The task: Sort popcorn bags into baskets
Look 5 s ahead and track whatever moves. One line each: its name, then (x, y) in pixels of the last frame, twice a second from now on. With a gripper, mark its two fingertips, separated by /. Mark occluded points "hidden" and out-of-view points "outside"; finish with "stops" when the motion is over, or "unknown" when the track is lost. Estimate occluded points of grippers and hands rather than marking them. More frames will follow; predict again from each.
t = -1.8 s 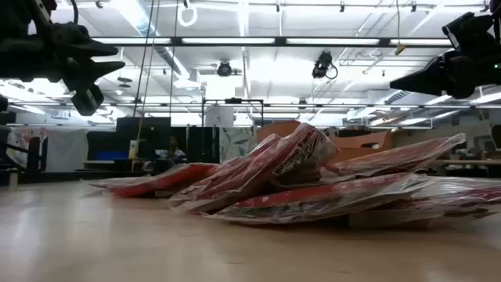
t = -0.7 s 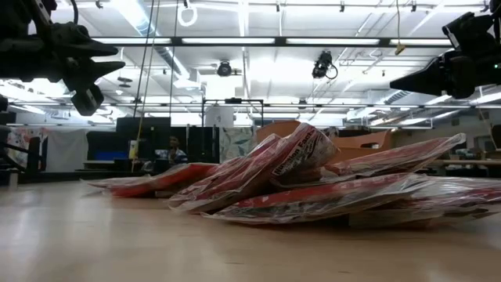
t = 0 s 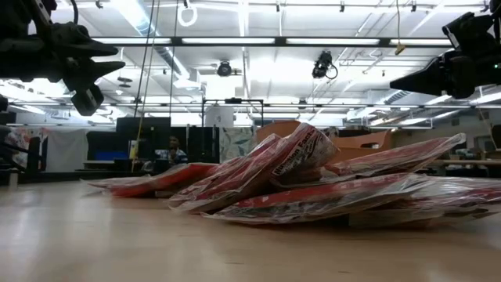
robot's left gripper: (123, 64)/(119, 52) (123, 64)/(119, 52) (138, 86)/(139, 78) (140, 84)/(142, 75) (135, 51)/(134, 41) (144, 23)/(143, 12) outside outside outside stops
robot's right gripper: (390, 87)/(390, 87) (390, 87)/(390, 87) (390, 87)/(390, 87) (390, 87)/(390, 87) (394, 37)/(394, 38) outside outside (319, 45)/(319, 46) (416, 100)/(415, 101) (460, 140)/(434, 143) (469, 178)/(440, 170)

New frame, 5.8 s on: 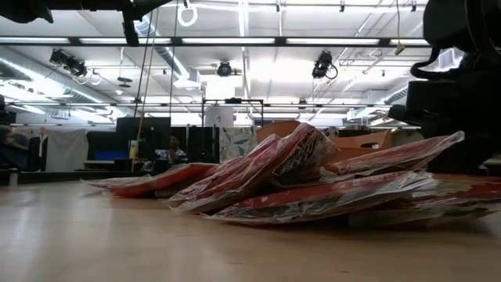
red popcorn bag: (448, 191) (433, 146) (345, 84) (330, 137) hidden hidden hidden hidden hidden hidden hidden
red popcorn bag: (391, 157) (385, 146) (398, 165) (398, 165) (398, 165) (398, 165) (398, 165) (394, 164) (385, 162) (404, 118) (387, 92)
robot's left gripper: outside outside (173, 0)/outside (174, 3)/outside (174, 3)/outside (176, 18)/(176, 8) (177, 21)/(177, 10) (177, 21)/(176, 10) (175, 18)/(174, 7) (175, 20)/(174, 9) (176, 24)/(176, 13)
robot's right gripper: (443, 194)/(440, 193) (430, 123)/(430, 123) (360, 77)/(359, 77) (341, 150)/(340, 149) (343, 123)/(340, 122) (363, 65)/(362, 79) (398, 83)/(411, 108) (407, 130)/(441, 169) (398, 158)/(411, 174) (422, 104)/(423, 105) (385, 74)/(385, 74)

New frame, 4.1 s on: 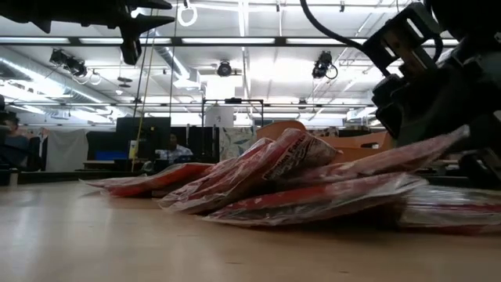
red popcorn bag: (384, 161) (409, 108) (371, 96) (329, 127) hidden hidden hidden hidden hidden hidden hidden
red popcorn bag: (161, 179) (161, 179) (161, 179) (161, 179) (161, 179) (161, 179) (161, 179) (162, 179) (163, 178) (164, 178) (182, 152)
orange basket: (323, 155) (323, 155) (323, 155) (318, 155) (313, 155) stops
robot's left gripper: (175, 19)/(174, 8) (175, 21)/(174, 10) (176, 25)/(176, 14) (177, 28)/(177, 18) (161, 81)/(164, 72) (136, 147)/(148, 137) (138, 167)/(159, 149) (122, 168)/(142, 160) (115, 183)/(135, 176) (124, 189)/(135, 186) (148, 166)/(148, 166)
robot's right gripper: (401, 158)/(405, 162) (433, 99)/(434, 99) (372, 79)/(372, 79) (346, 122)/(346, 122) (329, 132)/(337, 141) (336, 100)/(342, 111) (345, 87)/(350, 93) (345, 86)/(348, 92) (345, 82)/(347, 88) (340, 79)/(343, 86) (335, 71)/(337, 79)

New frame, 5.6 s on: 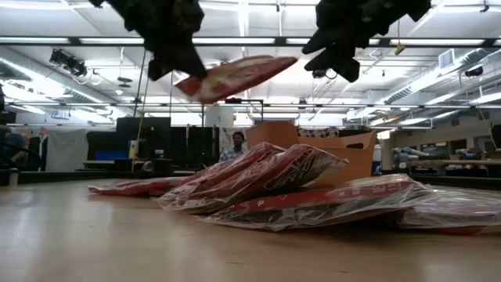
red popcorn bag: (235, 78) (247, 56) (267, 69) (292, 82) (316, 115) (325, 141) hidden hidden hidden hidden hidden
red popcorn bag: (141, 186) (141, 186) (141, 186) (141, 186) (141, 186) (141, 186) (141, 185) (141, 182) (165, 159) (226, 103) (256, 74)
red popcorn bag: (229, 173) (227, 175) (227, 175) (227, 175) (227, 175) (227, 175) (227, 175) (227, 175) (224, 176) (218, 178) (218, 178)
red popcorn bag: (202, 181) (202, 181) (202, 181) (202, 181) (202, 181) (202, 181) (202, 181) (202, 181) (199, 182) (193, 185) (193, 185)
robot's left gripper: (209, 76)/(209, 76) (223, 53)/(223, 53) (232, 42)/(232, 40) (216, 55)/(221, 46) (217, 90)/(225, 80) (198, 157)/(219, 148) (185, 173)/(205, 172) (182, 187)/(200, 188) (194, 171)/(195, 171) (237, 93)/(238, 93) (259, 67)/(260, 68)
robot's right gripper: (304, 53)/(306, 69) (293, 38)/(297, 63) (285, 42)/(286, 48) (316, 64)/(317, 67) (332, 107)/(334, 109) (334, 131)/(340, 136) (340, 108)/(346, 114) (343, 108)/(349, 114) (339, 102)/(343, 110) (330, 79)/(335, 93) (315, 57)/(319, 73)

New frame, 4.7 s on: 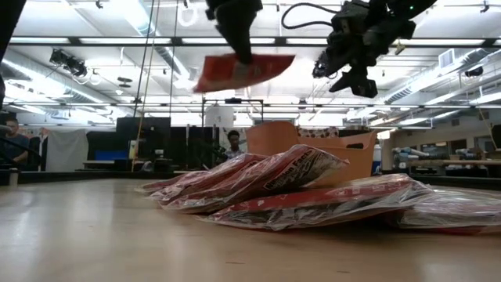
red popcorn bag: (243, 72) (270, 84) (301, 111) (313, 141) hidden hidden hidden hidden hidden hidden hidden
red popcorn bag: (218, 178) (218, 178) (218, 178) (218, 178) (218, 178) (218, 178) (216, 178) (215, 177) (220, 171) (235, 157) (250, 143)
robot's left gripper: (249, 65)/(249, 65) (278, 71)/(278, 71) (303, 104)/(303, 105) (315, 132)/(318, 133) (314, 85)/(317, 74) (257, 110)/(259, 101) (260, 140)/(272, 135) (250, 162)/(271, 162) (235, 186)/(249, 190) (228, 174)/(228, 174) (274, 117)/(275, 117)
robot's right gripper: (325, 75)/(330, 89) (327, 61)/(333, 74) (355, 59)/(362, 69) (357, 61)/(364, 71) (358, 62)/(365, 71) (357, 64)/(362, 74) (357, 58)/(361, 69) (354, 52)/(356, 64) (353, 49)/(355, 61) (353, 49)/(354, 60) (366, 40)/(358, 51)

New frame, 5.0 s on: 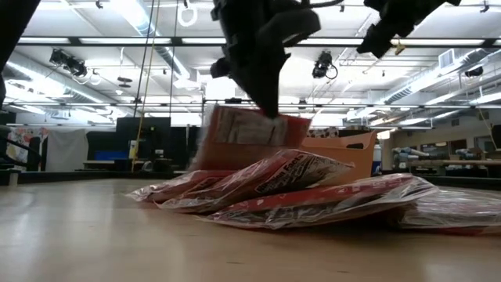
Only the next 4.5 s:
red popcorn bag: (188, 186) (188, 186) (188, 186) (188, 186) (188, 186) (188, 186) (186, 188) (181, 191) (194, 180) (276, 143)
robot's left gripper: (274, 117)/(275, 117) (327, 64)/(327, 64) (321, 58)/(321, 58) (312, 106)/(317, 106) (345, 86)/(355, 76) (286, 124)/(313, 112) (277, 148)/(306, 144) (241, 179)/(264, 187) (236, 193)/(237, 194) (303, 108)/(303, 108)
robot's right gripper: (366, 40)/(358, 51) (369, 70)/(364, 75) (369, 50)/(368, 54) (370, 47)/(370, 52) (370, 45)/(370, 51) stops

